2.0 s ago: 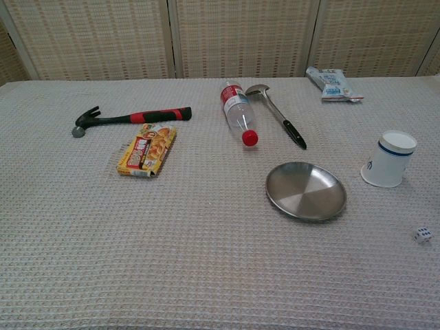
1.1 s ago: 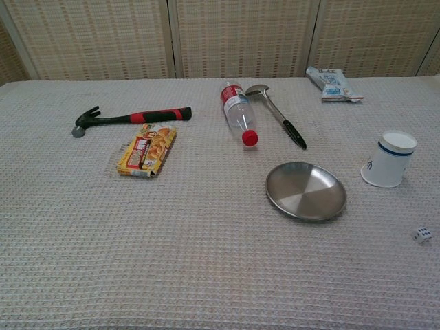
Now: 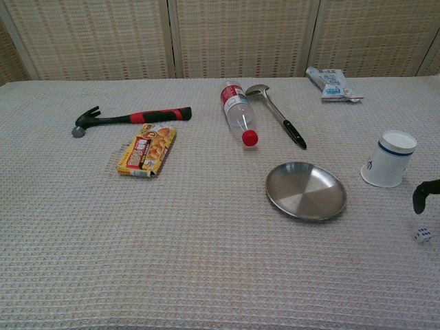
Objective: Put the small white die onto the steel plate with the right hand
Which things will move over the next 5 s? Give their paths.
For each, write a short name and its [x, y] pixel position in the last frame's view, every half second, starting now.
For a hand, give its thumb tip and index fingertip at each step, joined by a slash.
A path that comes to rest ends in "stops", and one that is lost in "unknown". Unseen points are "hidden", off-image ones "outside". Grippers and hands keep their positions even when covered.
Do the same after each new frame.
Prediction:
small white die: [423, 235] [423, 235] [422, 235] [426, 238] [426, 238] [423, 237] [424, 238] [415, 227] [388, 197] [344, 184] [307, 201]
right robot hand: [439, 233]/[419, 213] [439, 241]/[417, 223] [438, 243]/[418, 226] [436, 245]/[425, 230] [434, 242]/[432, 232] [430, 242]/[414, 226] [429, 245]/[414, 228] [418, 235]/[410, 221] [390, 204]/[384, 191] [345, 192]/[341, 177] [352, 189]/[342, 164]

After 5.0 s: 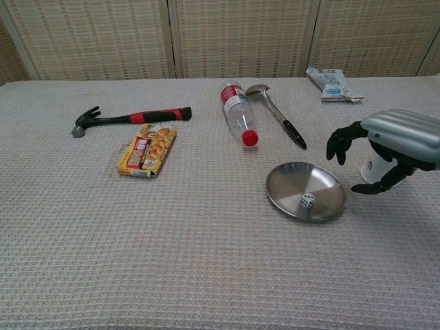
white paper cup with blue stripe: [389, 159] [389, 159] [389, 158] [388, 150] [365, 150] [330, 165] [321, 172] [313, 177] [307, 174] stops
right robot hand: [352, 189]/[342, 164] [373, 155]/[357, 121] [387, 161]/[368, 132] [381, 157]/[370, 140] [355, 156]/[349, 140] [324, 168]/[316, 153] [314, 174]/[307, 160] [304, 182]/[296, 168] [296, 181]/[288, 169] stops

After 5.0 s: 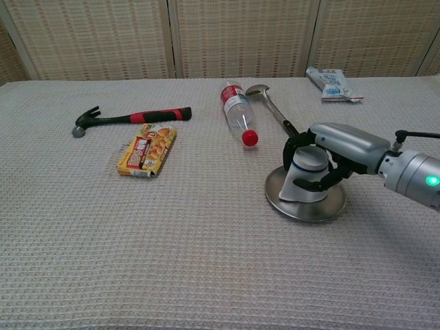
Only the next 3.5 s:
white paper cup with blue stripe: [306, 175] [306, 173] [314, 165] [307, 172] [315, 160] [364, 155] [389, 168] [389, 173]
right robot hand: [294, 181]/[287, 170] [294, 178]/[287, 165] [301, 171]/[295, 158] [295, 177]/[288, 164] [303, 167]/[296, 154] [349, 164]/[343, 149] [378, 177]/[369, 158] [398, 187]/[375, 132]

